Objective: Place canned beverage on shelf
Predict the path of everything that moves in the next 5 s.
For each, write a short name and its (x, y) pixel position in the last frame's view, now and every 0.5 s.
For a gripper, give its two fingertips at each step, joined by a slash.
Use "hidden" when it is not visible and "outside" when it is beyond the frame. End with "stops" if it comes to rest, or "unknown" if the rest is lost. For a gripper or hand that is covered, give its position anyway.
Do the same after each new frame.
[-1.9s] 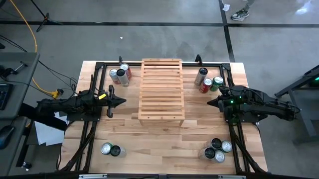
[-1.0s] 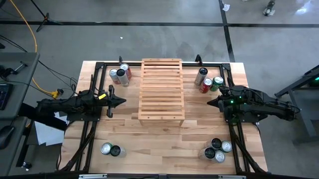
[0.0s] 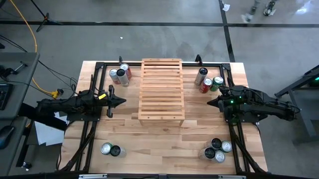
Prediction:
robot's left gripper: (126, 101)/(126, 101) (126, 99)/(126, 99) (123, 83)/(125, 88) (114, 64)/(123, 67) (116, 65)/(124, 67) (119, 65)/(126, 67) (119, 65)/(127, 68) (118, 64)/(128, 68) (116, 66)/(127, 70) (118, 69)/(128, 72) (118, 71)/(128, 74)

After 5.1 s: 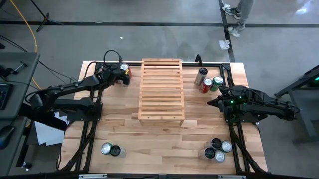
tall silver can with black lid: (123, 78) (123, 78) (125, 77) (129, 71) (135, 59) (142, 56) (147, 53) (147, 55) (148, 58) stops
robot's left gripper: (118, 71)/(128, 74) (119, 71)/(126, 74) (121, 71)/(127, 74) (120, 60)/(126, 64) (138, 48)/(145, 53) (145, 43)/(151, 48) (144, 44)/(150, 47) (146, 48)/(151, 53) stops

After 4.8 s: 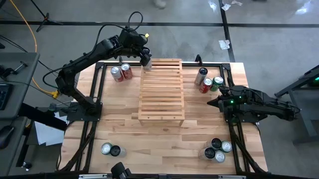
robot's left gripper: (145, 49)/(151, 55) (145, 46)/(150, 53) (143, 35)/(149, 42) (137, 26)/(143, 34) (133, 20)/(138, 26) (128, 18)/(131, 24) (126, 19)/(129, 25) (132, 41)/(134, 49) (127, 59)/(126, 69) (124, 60)/(120, 67) (123, 55)/(120, 61)
robot's right gripper: (207, 103)/(207, 103) (207, 103)/(207, 103) (207, 103)/(207, 103) (207, 103)/(207, 103) (207, 103)/(207, 103) (207, 103)/(207, 103) (207, 103)/(207, 103) (207, 102)/(207, 102) (208, 79)/(208, 79) (206, 61)/(206, 60) (200, 60)/(201, 60)

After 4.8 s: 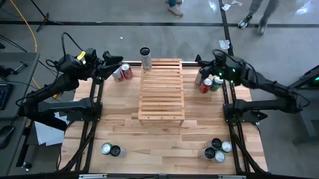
tall silver can with black lid: (201, 77) (201, 77) (201, 77) (201, 77) (201, 77) (201, 74) (202, 67) (202, 61) (194, 61) (174, 72) (163, 83)
robot's left gripper: (123, 58)/(120, 64) (123, 55)/(121, 61) (121, 56)/(118, 63) (121, 56)/(118, 64) (121, 56)/(118, 64) (121, 56)/(118, 64) (121, 56)/(118, 64) (121, 56)/(118, 64) (122, 56)/(120, 63) (132, 67)/(130, 74) (151, 85)/(150, 94)
robot's right gripper: (198, 62)/(198, 61) (201, 64)/(205, 63) (198, 68)/(209, 66) (198, 71)/(209, 69) (198, 69)/(209, 68) (197, 72)/(207, 72) (198, 73)/(207, 72) (202, 66)/(210, 64) (199, 54)/(206, 52) (177, 72)/(182, 66) (168, 82)/(171, 75)

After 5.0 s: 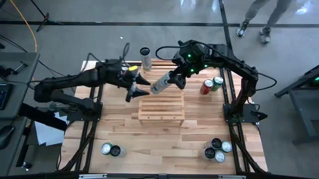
tall silver can with black lid: (163, 83) (162, 85) (161, 88) (160, 89) (158, 86) (155, 82) (152, 78) (156, 78) (157, 79) (167, 79) (166, 72)
robot's left gripper: (151, 85)/(150, 94) (158, 86)/(157, 96) (160, 90)/(159, 99) (160, 91)/(159, 98) (154, 85)/(153, 92) (146, 79)/(146, 85) (150, 78)/(150, 84) (158, 78)/(158, 84) (158, 79)/(158, 86) (150, 78)/(152, 88) (124, 56)/(125, 67)
robot's right gripper: (168, 82)/(171, 75) (167, 86)/(169, 79) (165, 85)/(167, 78) (163, 84)/(165, 77) (162, 79)/(166, 70) (176, 78)/(181, 68) (165, 74)/(168, 67) (155, 77)/(158, 69) (154, 76)/(155, 70) (163, 77)/(165, 71) (164, 71)/(166, 65)

